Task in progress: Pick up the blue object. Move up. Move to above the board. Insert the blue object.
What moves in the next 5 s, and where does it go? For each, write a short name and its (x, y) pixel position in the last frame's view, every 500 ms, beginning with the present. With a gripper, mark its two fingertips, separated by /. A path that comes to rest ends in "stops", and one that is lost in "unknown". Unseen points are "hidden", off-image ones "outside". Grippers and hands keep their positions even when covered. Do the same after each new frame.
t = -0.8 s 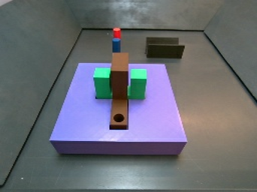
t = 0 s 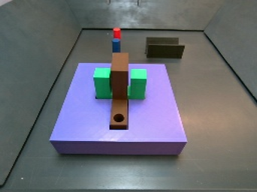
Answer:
blue hexagonal peg: (116, 54) (116, 54) (116, 54) (116, 54) (116, 54) (116, 54) (116, 54) (114, 55) (113, 50) (112, 36) hidden
gripper: (138, 4)/(109, 3) (137, 19)/(106, 16) (131, 28)/(100, 25) (129, 43)/(99, 40) (129, 50)/(100, 47) (121, 51)/(108, 50) (123, 52)/(110, 51) (121, 52)/(108, 51) (120, 49)/(107, 48) (120, 22)/(105, 21) outside

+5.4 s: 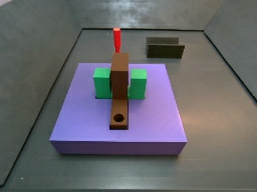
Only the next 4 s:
blue hexagonal peg: hidden hidden (120, 14) (119, 60) (120, 81) (119, 87) (118, 93) (120, 100) (122, 107)
gripper: outside outside outside (132, 59)/(104, 58) (132, 81)/(107, 80) (130, 89)/(105, 87) (130, 92)/(106, 90) (131, 99)/(108, 97) (133, 107)/(111, 104)

